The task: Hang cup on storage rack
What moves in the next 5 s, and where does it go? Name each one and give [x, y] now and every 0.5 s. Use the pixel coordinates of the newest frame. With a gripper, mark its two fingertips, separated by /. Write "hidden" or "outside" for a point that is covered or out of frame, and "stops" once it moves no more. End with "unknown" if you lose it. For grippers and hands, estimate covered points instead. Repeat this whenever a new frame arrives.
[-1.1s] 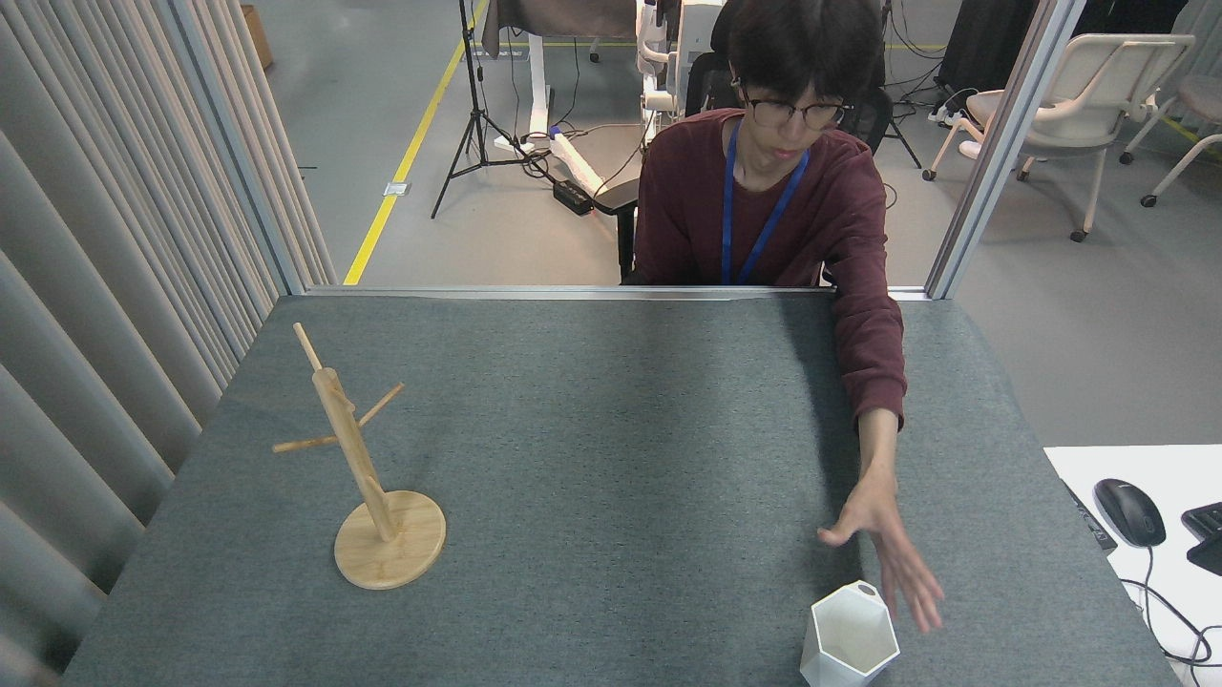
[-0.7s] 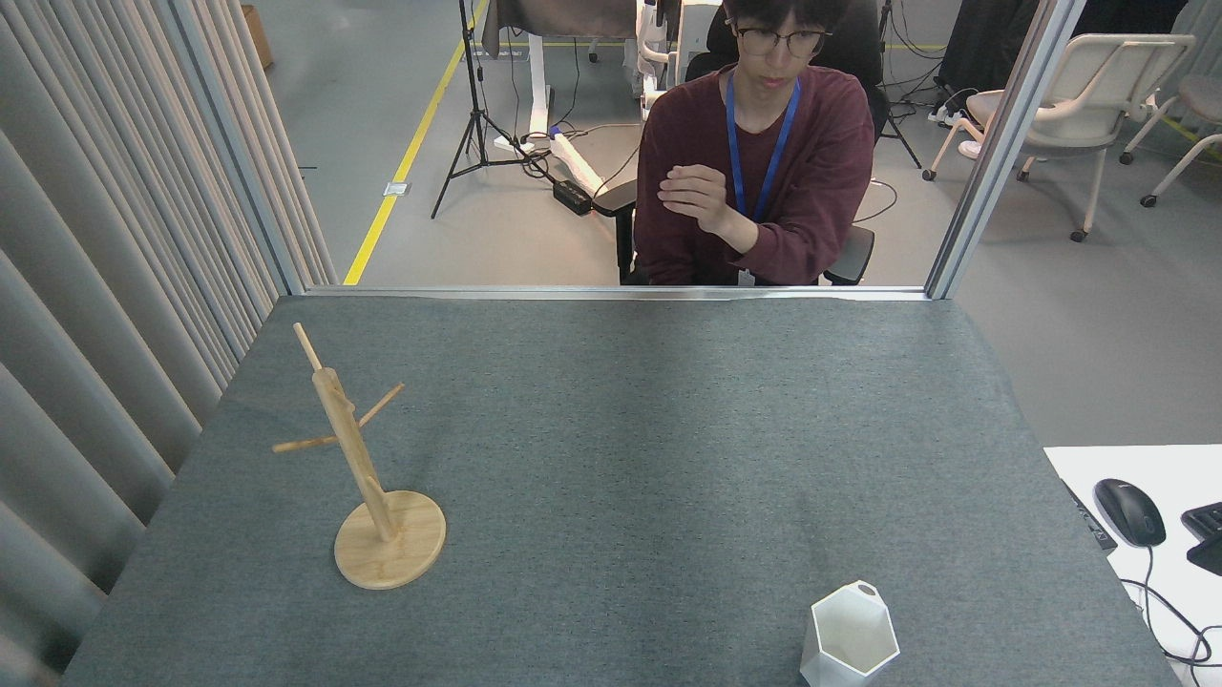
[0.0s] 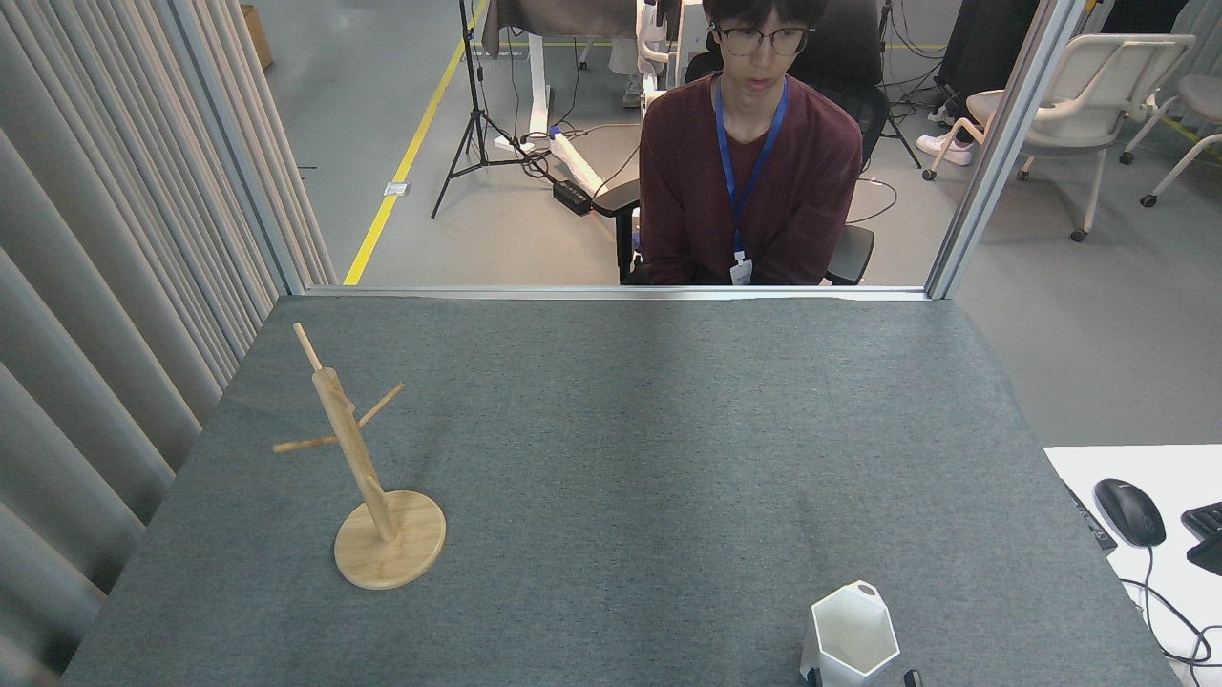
white hexagonal cup: [848, 639] [848, 639] [848, 639] [856, 618] [756, 537] [648, 532] [634, 563] [622, 574] [607, 599] [590, 613] [573, 625]
robot's left gripper: outside outside outside outside [284, 612]/[379, 621] [444, 562]/[526, 598] [505, 566]/[578, 626] [547, 587]/[615, 658] [549, 592]/[617, 664] [547, 592]/[614, 665] [573, 603]/[602, 634]
robot's right gripper: [903, 668]/[814, 669] [899, 655]/[811, 657] [894, 645]/[808, 647] [866, 622]/[827, 623] [777, 525]/[736, 529] [647, 524]/[603, 537] [653, 562]/[609, 578] [632, 570]/[588, 588] [623, 595]/[578, 616] [593, 616]/[547, 641] [586, 623]/[539, 651]

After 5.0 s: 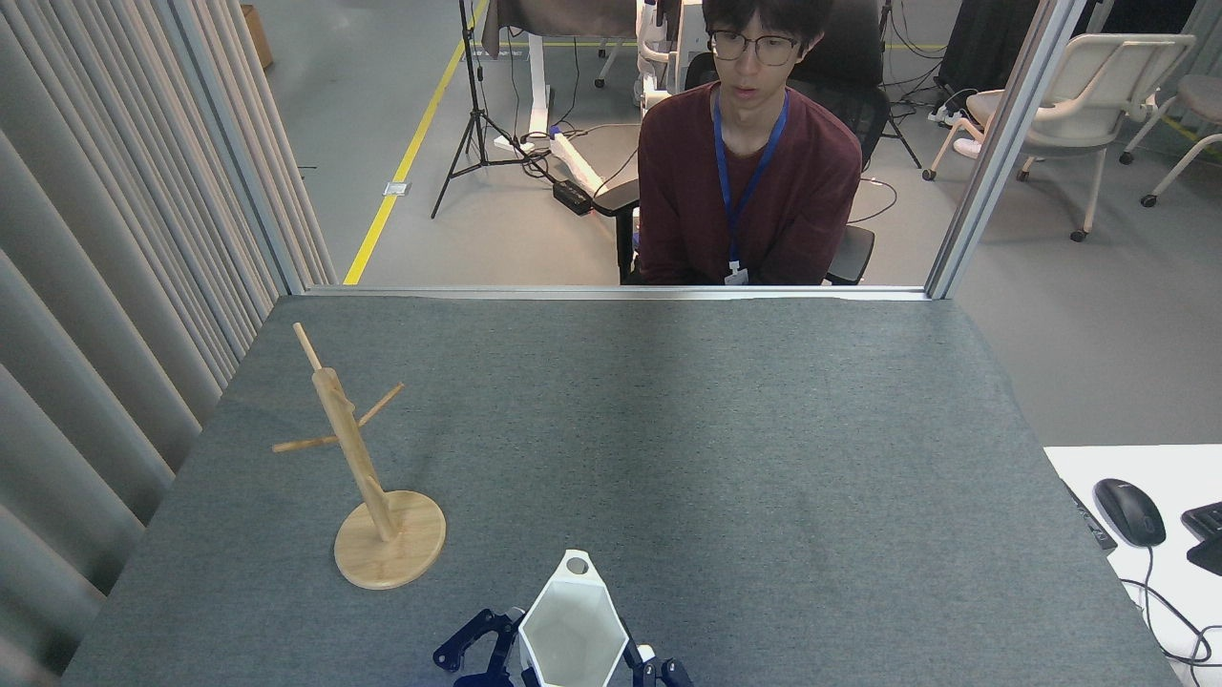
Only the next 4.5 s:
white hexagonal cup: [573, 626] [573, 626] [567, 624] [336, 579] [223, 516] [278, 495] [324, 481] [340, 493] [345, 504] [344, 506]
robot's left gripper: [573, 603]/[602, 635] [573, 603]/[603, 637] [565, 602]/[596, 636] [269, 557]/[313, 565] [194, 494]/[238, 501] [274, 471]/[313, 484] [299, 459]/[359, 485] [312, 474]/[390, 513] [300, 564]/[381, 599] [205, 663]/[299, 670]
robot's right gripper: [587, 623]/[539, 651] [618, 615]/[522, 672] [805, 548]/[716, 555] [891, 658]/[806, 649] [892, 649]/[806, 642] [889, 645]/[804, 638] stops

